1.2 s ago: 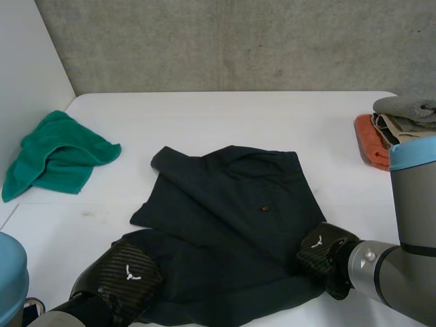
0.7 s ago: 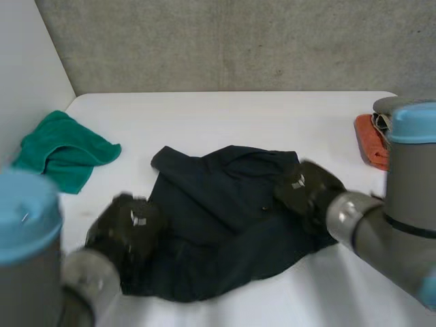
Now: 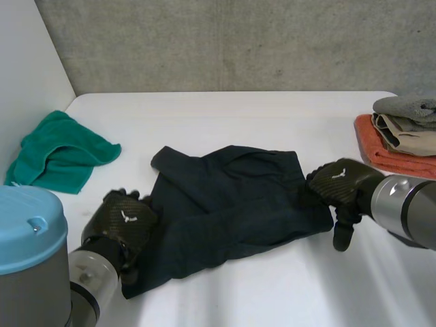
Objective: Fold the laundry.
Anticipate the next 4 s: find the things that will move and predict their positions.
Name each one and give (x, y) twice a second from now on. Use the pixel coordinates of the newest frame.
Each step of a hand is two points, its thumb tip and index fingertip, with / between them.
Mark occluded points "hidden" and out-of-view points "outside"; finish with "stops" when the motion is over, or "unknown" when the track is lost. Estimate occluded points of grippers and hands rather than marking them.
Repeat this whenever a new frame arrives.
black shorts: (219, 211) (213, 191) (221, 168) (212, 90) (212, 104) (200, 100) (206, 141) (215, 181) (217, 189)
left robot hand: (129, 280)/(158, 215) (132, 207)/(150, 171) (118, 129)/(133, 110) outside (151, 166)/(161, 146) outside (143, 80)/(151, 67) (130, 133)/(146, 93) (122, 225)/(144, 175)
right robot hand: (340, 247)/(307, 189) (327, 183)/(307, 153) (328, 107)/(314, 90) outside (298, 154)/(287, 138) (354, 51)/(342, 35) (319, 65)/(309, 50) (305, 152)/(290, 115) (308, 219)/(289, 179)

